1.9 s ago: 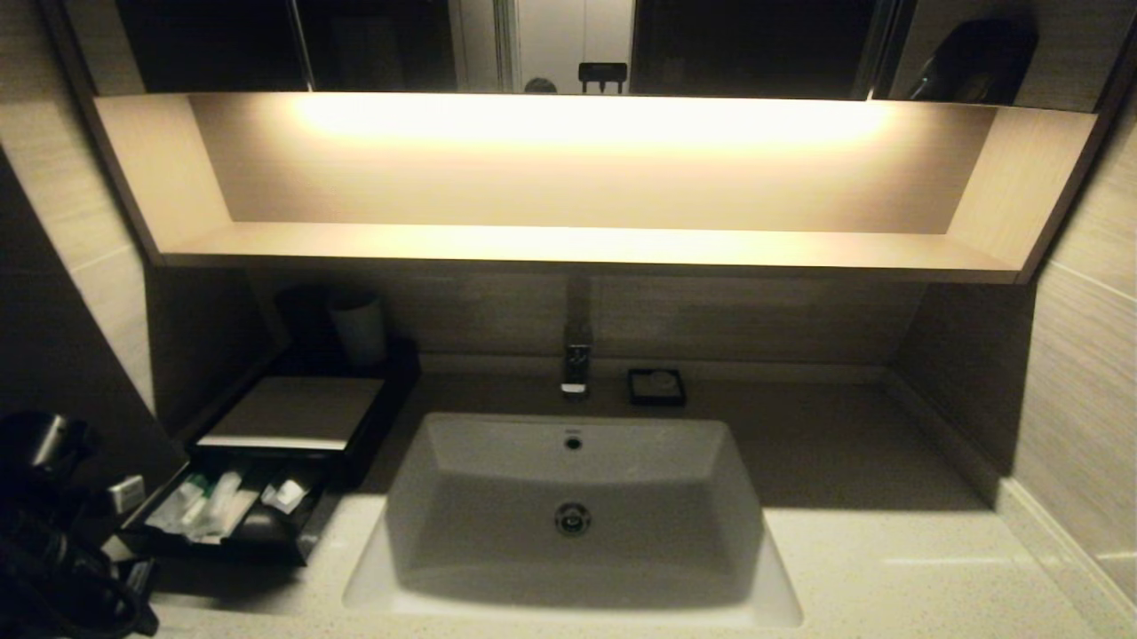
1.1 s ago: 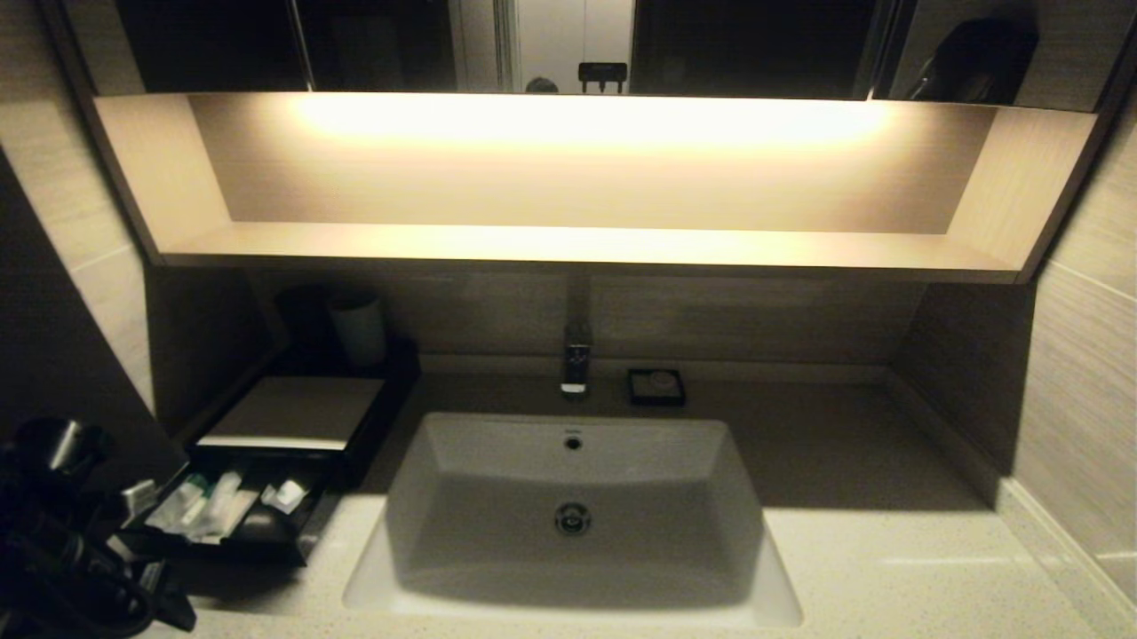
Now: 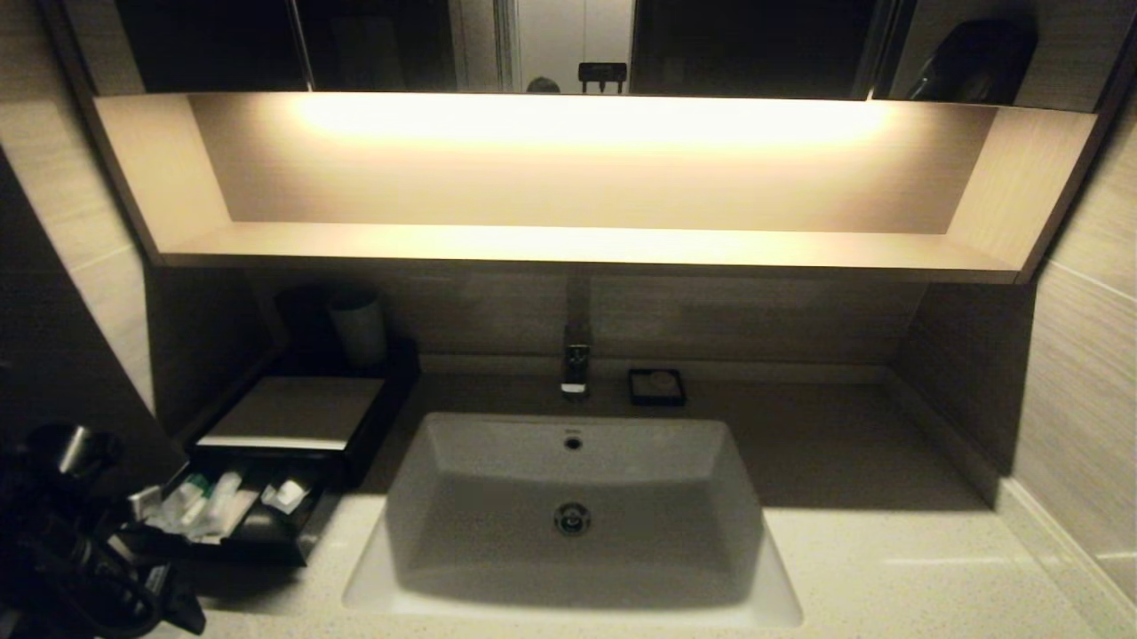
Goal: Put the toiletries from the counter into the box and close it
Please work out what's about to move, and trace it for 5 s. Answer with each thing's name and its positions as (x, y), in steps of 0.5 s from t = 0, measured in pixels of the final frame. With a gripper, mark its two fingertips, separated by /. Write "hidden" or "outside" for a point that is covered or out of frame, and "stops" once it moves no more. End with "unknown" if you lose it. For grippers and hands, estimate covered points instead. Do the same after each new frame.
white toiletry packet: hidden hidden hidden (126, 610) (154, 532) (235, 478) (266, 485) (272, 499) (274, 508) (272, 513) (264, 513)
black robot gripper: (202, 630)/(117, 637) (177, 636)/(137, 637) (149, 637)/(139, 637) (123, 592)/(112, 597) (149, 513)/(139, 518) (232, 460)/(222, 466) (265, 467)/(254, 473) (271, 481)/(260, 486) (272, 491)/(261, 496) (279, 493)/(252, 503) (294, 479)/(217, 509)

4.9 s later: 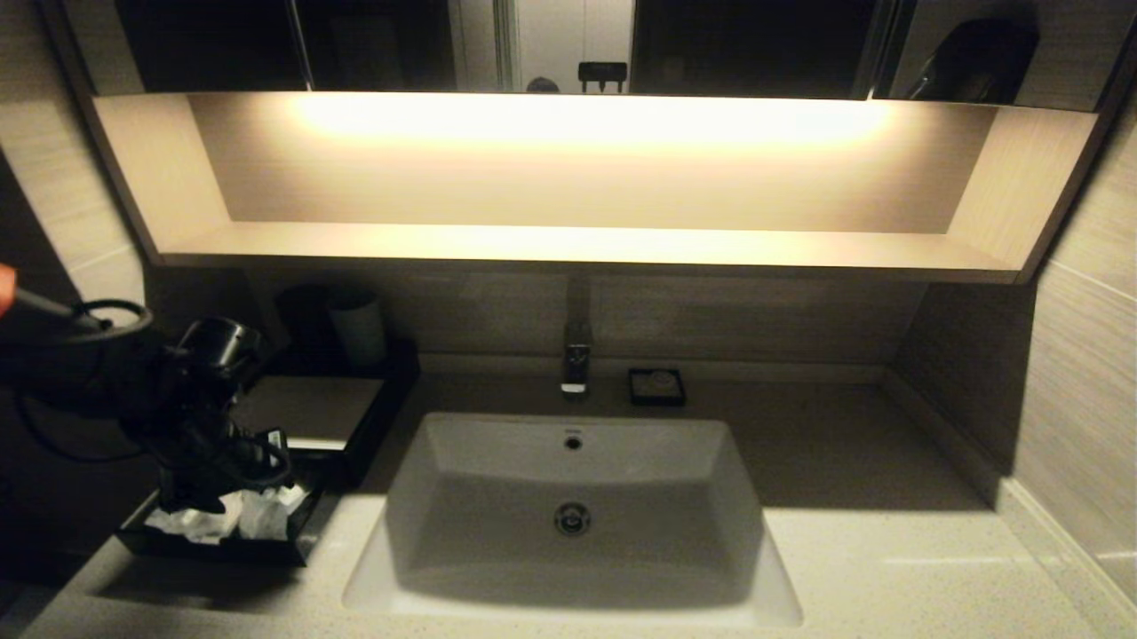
white toiletry packet: (265, 513) (263, 515) (263, 515) (263, 515) (265, 513) (267, 510) (277, 496) (288, 481) (296, 471) (299, 467) (302, 462)
black box drawer: (231, 508) (231, 508) (231, 508) (231, 508) (232, 506) (234, 505) (243, 491) (254, 477) (262, 466) (265, 461) (268, 457)
black robot gripper: (297, 483)/(222, 513) (264, 490)/(176, 520) (235, 531)/(131, 561) (238, 559)/(102, 592) (252, 554)/(112, 584) (270, 542)/(132, 565) (284, 523)/(148, 543) (296, 508)/(165, 526) (307, 495)/(181, 511) (310, 488)/(185, 505) (314, 480)/(190, 498)

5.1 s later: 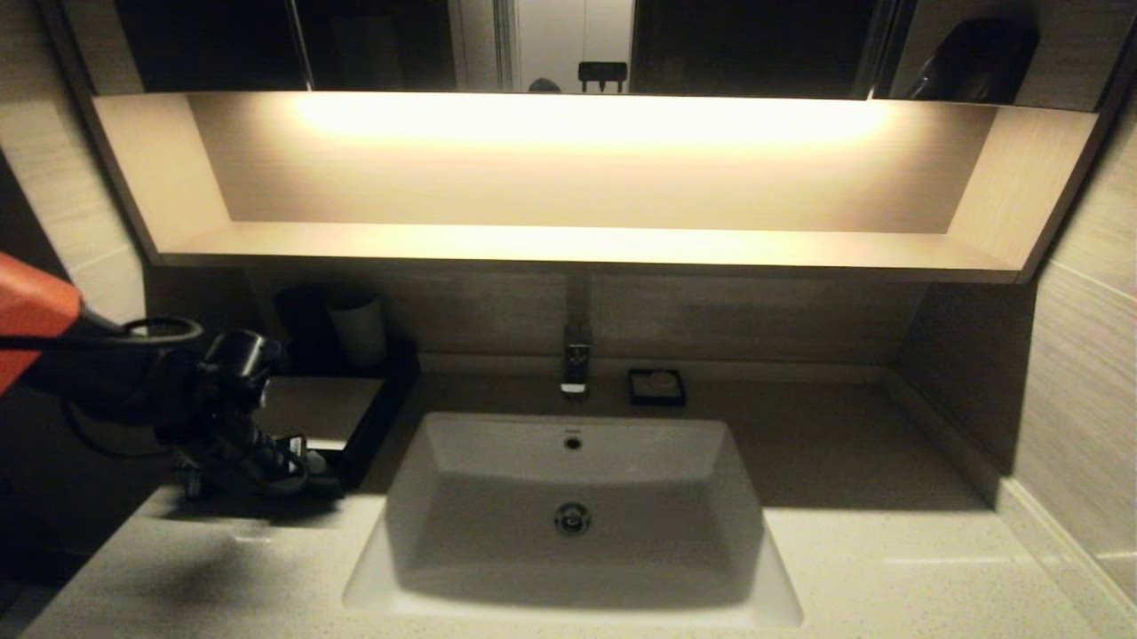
black robot gripper: (314, 479)/(190, 497) (293, 457)/(168, 480) (297, 452)/(173, 473) (307, 457)/(182, 474) (311, 460)/(185, 476) (311, 460)/(185, 476) (297, 461)/(172, 483) (290, 495)/(164, 516) (293, 481)/(166, 502) (296, 465)/(168, 485) (314, 465)/(176, 475)

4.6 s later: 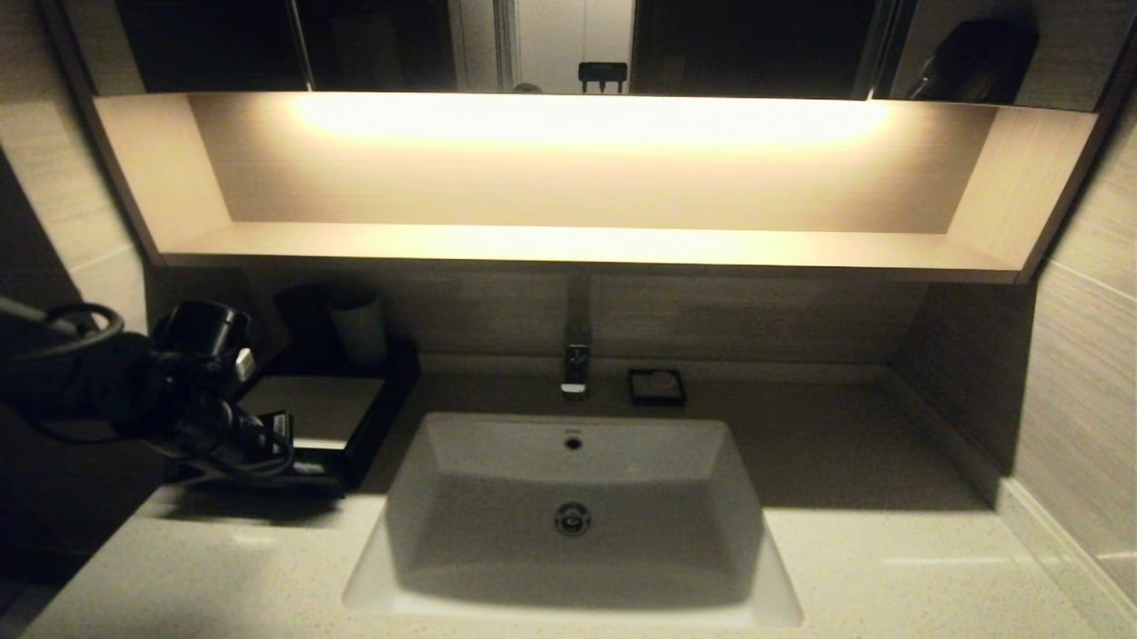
black robot gripper: (297, 461)/(169, 481) (319, 466)/(178, 473) (338, 471)/(187, 467) (339, 473)/(188, 470) (339, 475)/(188, 472) (337, 471)/(187, 469) (323, 461)/(177, 468) (297, 496)/(166, 515) (303, 512)/(174, 534) (318, 504)/(193, 523) (327, 486)/(207, 502)

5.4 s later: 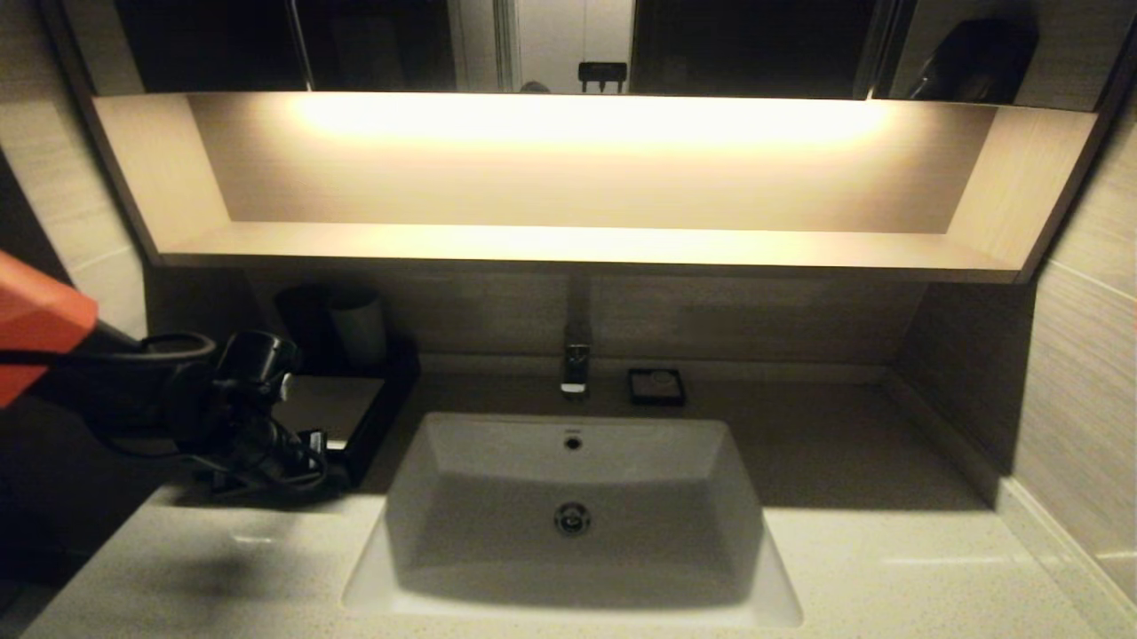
black robot gripper: (332, 474)/(215, 490) (334, 468)/(218, 484) (310, 483)/(186, 502) (279, 495)/(144, 519) (267, 472)/(124, 497) (276, 467)/(130, 494) (233, 472)/(80, 502) (148, 537)/(7, 581) (68, 603)/(0, 637) outside outside

